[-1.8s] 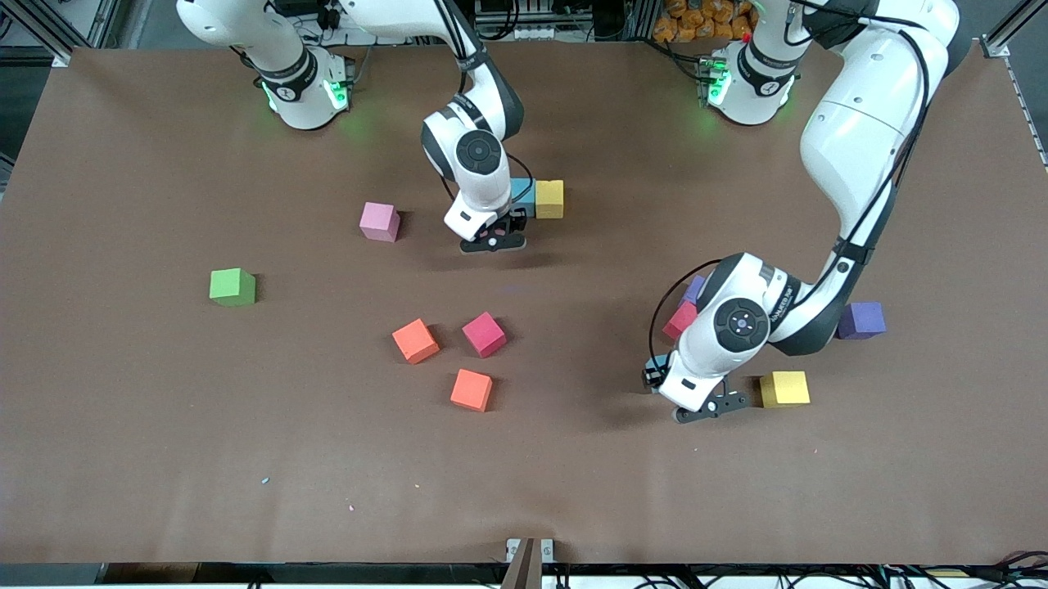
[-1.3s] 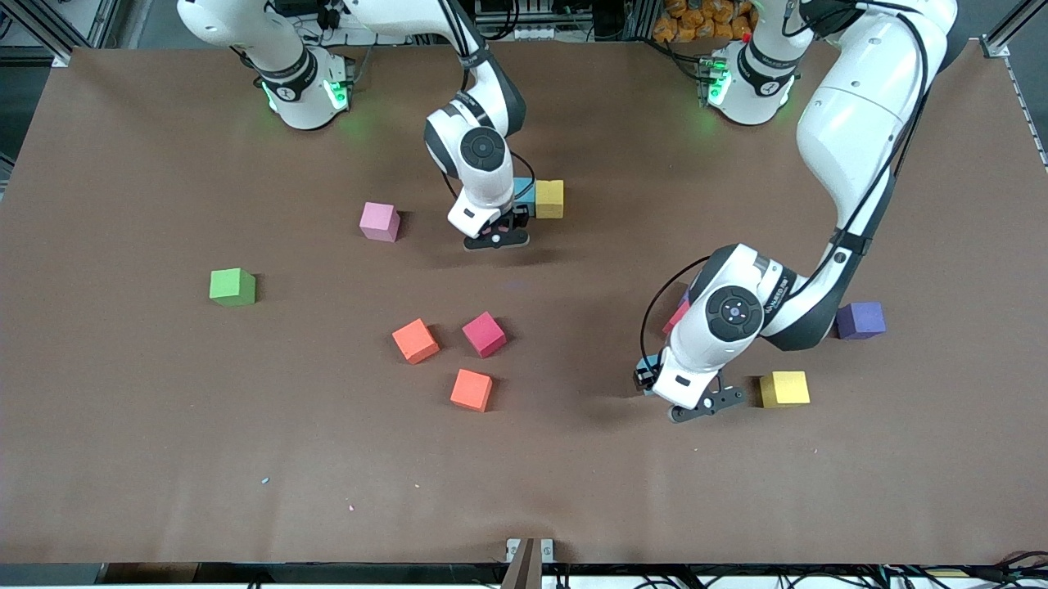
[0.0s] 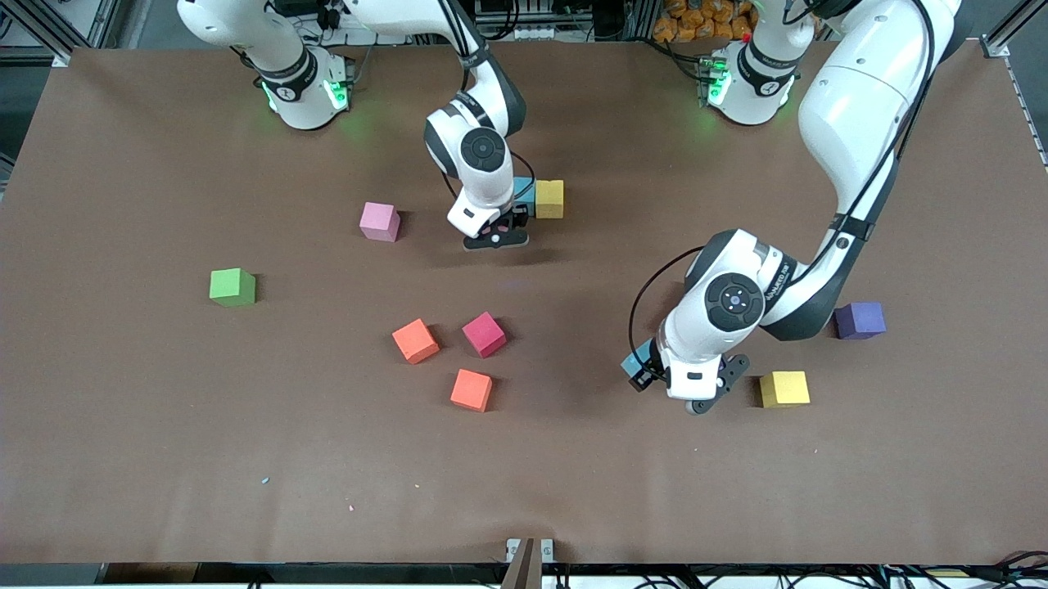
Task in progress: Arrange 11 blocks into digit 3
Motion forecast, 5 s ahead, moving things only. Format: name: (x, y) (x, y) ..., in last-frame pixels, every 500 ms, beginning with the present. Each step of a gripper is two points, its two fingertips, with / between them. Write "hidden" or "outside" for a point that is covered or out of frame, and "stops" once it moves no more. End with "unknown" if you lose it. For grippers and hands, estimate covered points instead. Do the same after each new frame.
light blue cube: (640, 362) (638, 360) (636, 359) (634, 358) (632, 357) (628, 356) (624, 354) (624, 352) (626, 349) (624, 348) (619, 345)
robot's left gripper: (641, 381)/(661, 361) (636, 378)/(653, 356) (637, 378)/(652, 355) (637, 379)/(651, 354) (634, 378)/(647, 352) (632, 377)/(644, 351) (630, 375)/(640, 348) (629, 373)/(637, 346) (634, 369)/(640, 341) (632, 365)/(633, 336) (628, 362)/(626, 333)
robot's right gripper: (483, 233)/(508, 230) (474, 232)/(513, 228) (476, 233)/(515, 229) (477, 228)/(516, 223) (473, 223)/(515, 219) (449, 252)/(494, 248) (408, 311)/(454, 302) (390, 340)/(433, 324) stops

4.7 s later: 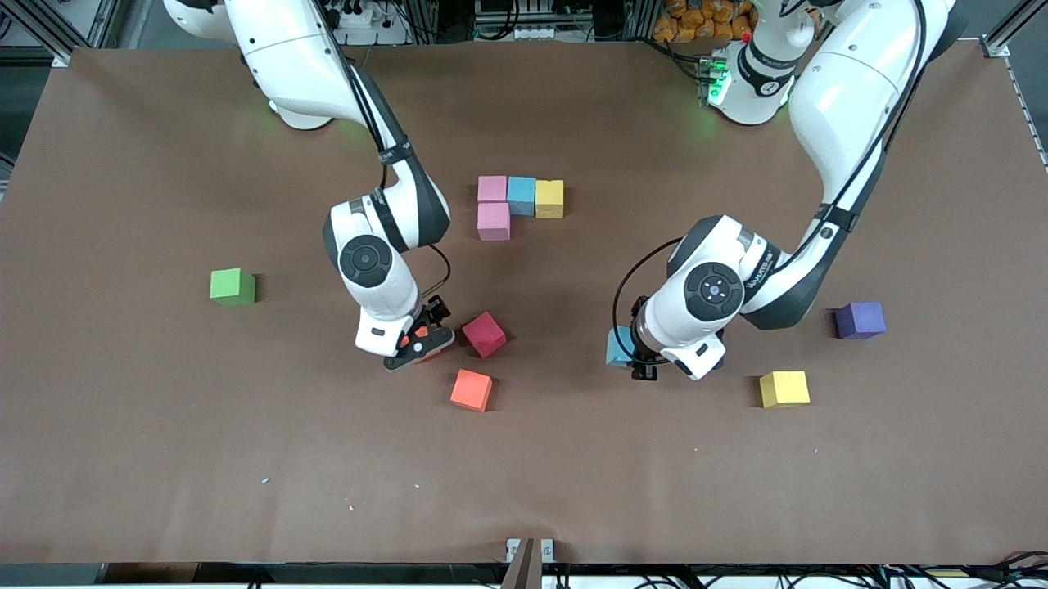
light blue cube: (622, 347) (616, 343) (612, 338) (608, 327) (604, 316) (600, 308) (594, 313) (593, 313) (589, 309) (585, 305) (579, 300)
orange cube: (416, 340) (416, 340) (416, 340) (426, 335) (436, 331) (458, 316) (491, 282) (497, 266) (497, 257) stops
robot's left gripper: (632, 365)/(631, 335) (625, 360)/(622, 331) (623, 356)/(618, 327) (610, 339)/(604, 311) (605, 331)/(599, 302) (610, 323)/(604, 294) (603, 330)/(598, 301) (603, 329)/(598, 301) (599, 324)/(595, 296) (593, 321)/(590, 294) (586, 317)/(585, 289)
robot's right gripper: (396, 346)/(436, 325) (393, 348)/(433, 328) (392, 349)/(432, 330) (399, 352)/(431, 337) (410, 343)/(433, 333) (442, 310)/(466, 301) (478, 275)/(502, 268) (485, 264)/(509, 257) (486, 253)/(510, 248) stops

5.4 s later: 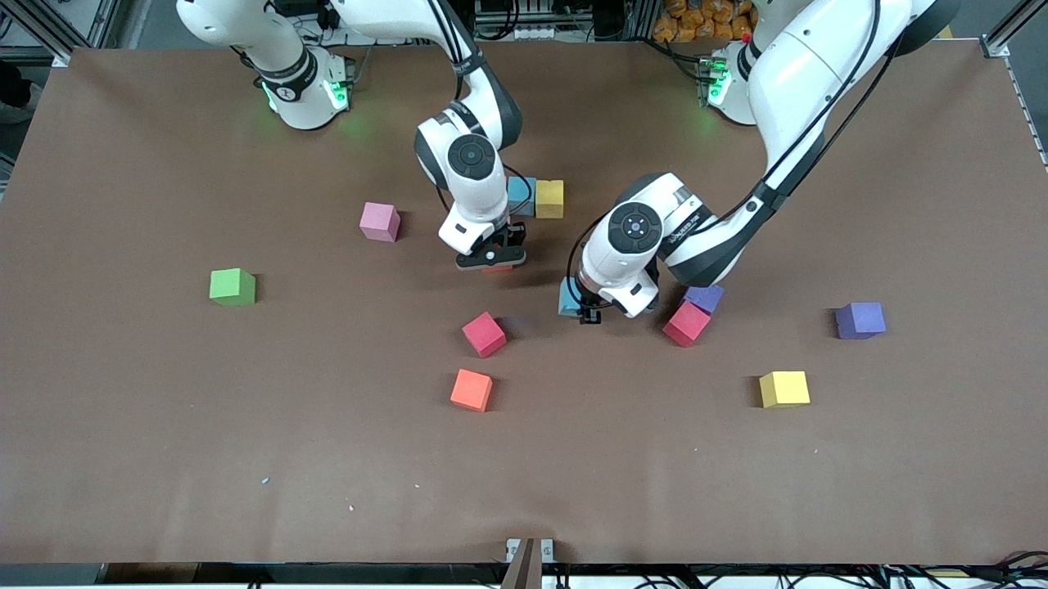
light blue cube: (575, 296) (573, 296) (573, 296) (573, 296) (570, 293) (563, 289) (557, 279) (552, 269) (546, 260) (538, 254) (533, 251)
robot's left gripper: (582, 313)/(581, 286) (581, 314)/(580, 287) (581, 313)/(580, 286) (581, 313)/(580, 286) (578, 311)/(577, 284) (571, 306)/(568, 279) (561, 291)/(557, 265) (560, 281)/(556, 257) (555, 276)/(553, 252) (545, 269)/(543, 245) (537, 263)/(536, 239)
robot's right gripper: (482, 255)/(505, 252) (480, 250)/(503, 247) (480, 250)/(503, 247) (475, 250)/(509, 246) (472, 252)/(513, 247) (459, 242)/(503, 238) (426, 242)/(471, 238) (386, 233)/(430, 232) (356, 218)/(399, 219) (348, 208)/(389, 211) (357, 209)/(398, 213)

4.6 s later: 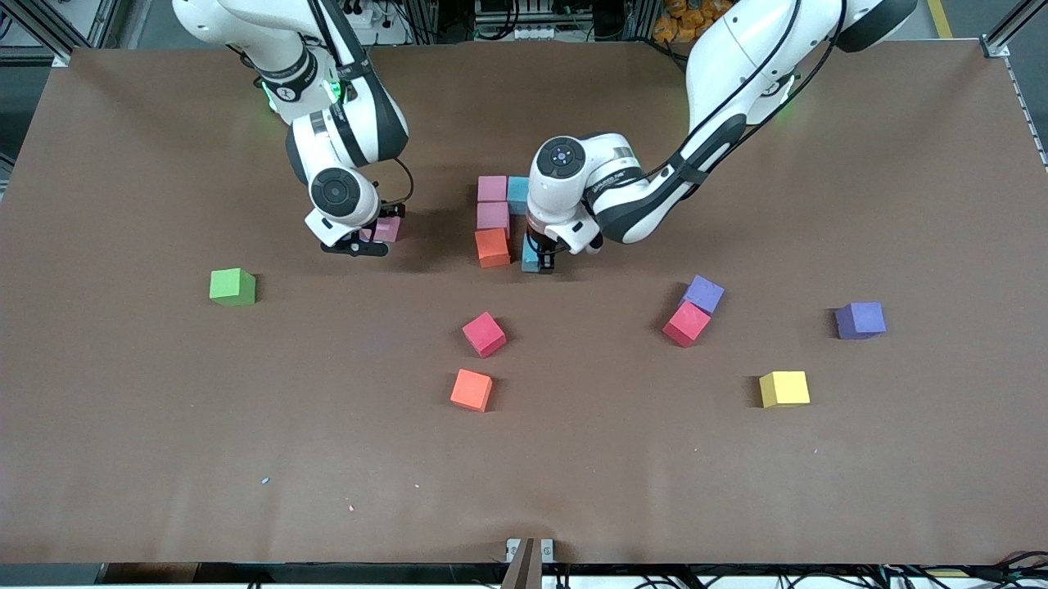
light pink cube: (382, 224) (379, 225) (377, 227) (375, 227) (375, 225) (376, 225) (384, 227) (396, 238) (411, 249) (442, 261) (465, 272)
robot's right gripper: (349, 208)/(391, 212) (356, 210)/(397, 213) (332, 215)/(372, 216) (347, 210)/(387, 212) (350, 219)/(390, 222) (356, 219)/(392, 222) (368, 221)/(393, 223) (381, 228)/(406, 228) (394, 244)/(420, 243) (428, 253)/(455, 253) (450, 262)/(477, 262)

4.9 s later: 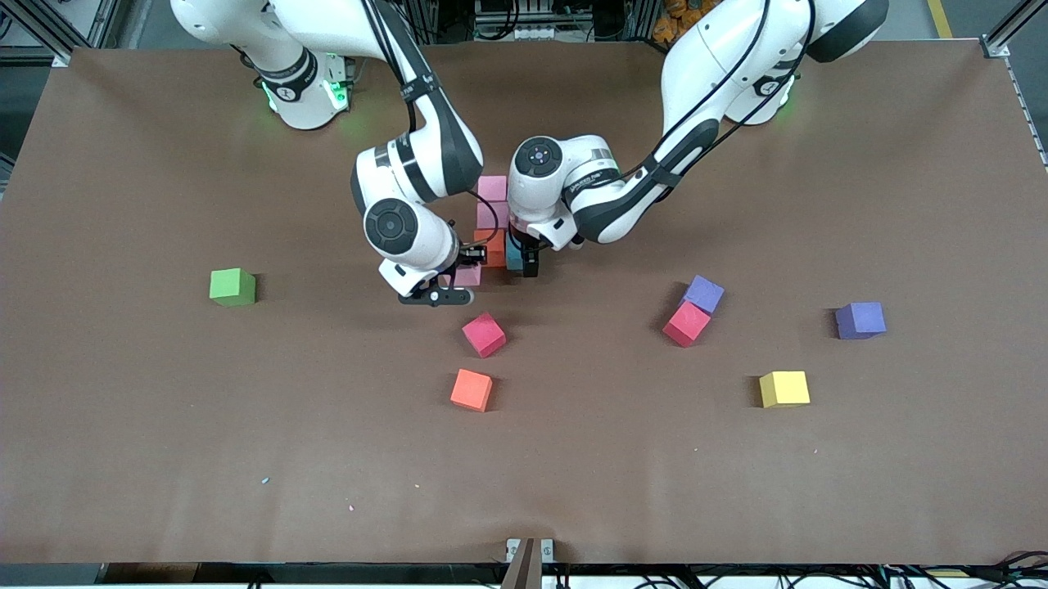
light pink cube: (463, 270) (471, 284) (478, 291) (483, 289) (486, 287) (488, 286) hidden hidden hidden hidden hidden
robot's left gripper: (528, 271)/(524, 235) (526, 273)/(522, 236) (529, 272)/(526, 235) (539, 278)/(536, 240) (554, 286)/(549, 248) (587, 309)/(580, 269) (621, 329)/(616, 288) (651, 342)/(660, 299) (654, 348)/(683, 315) (646, 338)/(691, 329) (656, 334)/(703, 343)
robot's right gripper: (448, 261)/(475, 261) (459, 274)/(486, 274) (462, 279)/(489, 279) (470, 277)/(497, 278) (473, 275)/(499, 276) (479, 273)/(505, 273) stops

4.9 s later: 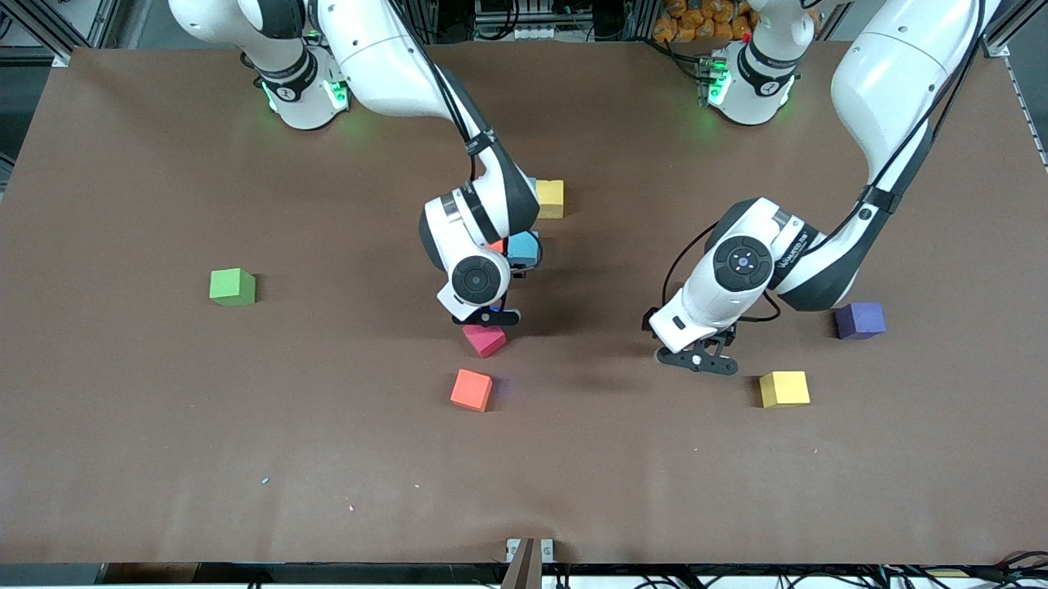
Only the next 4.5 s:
crimson cube: hidden (686, 324) (686, 324) (686, 324) (686, 324) (686, 324) (681, 324) (673, 325) (659, 320) (628, 313)
robot's left gripper: (656, 335)/(703, 343) (660, 328)/(704, 345) (659, 316)/(700, 337) (671, 316)/(711, 338) (668, 309)/(707, 332) (666, 307)/(703, 330) (671, 311)/(705, 331) (669, 327)/(695, 338) (632, 325)/(659, 324) (610, 313)/(632, 300)
robot's right gripper: (479, 267)/(505, 268) (479, 268)/(505, 268) (476, 269)/(502, 270) (478, 268)/(503, 269) (478, 268)/(504, 269) (477, 268)/(505, 269) (471, 271)/(513, 271) (470, 277)/(514, 278) (465, 305)/(510, 304) (470, 331)/(514, 317)

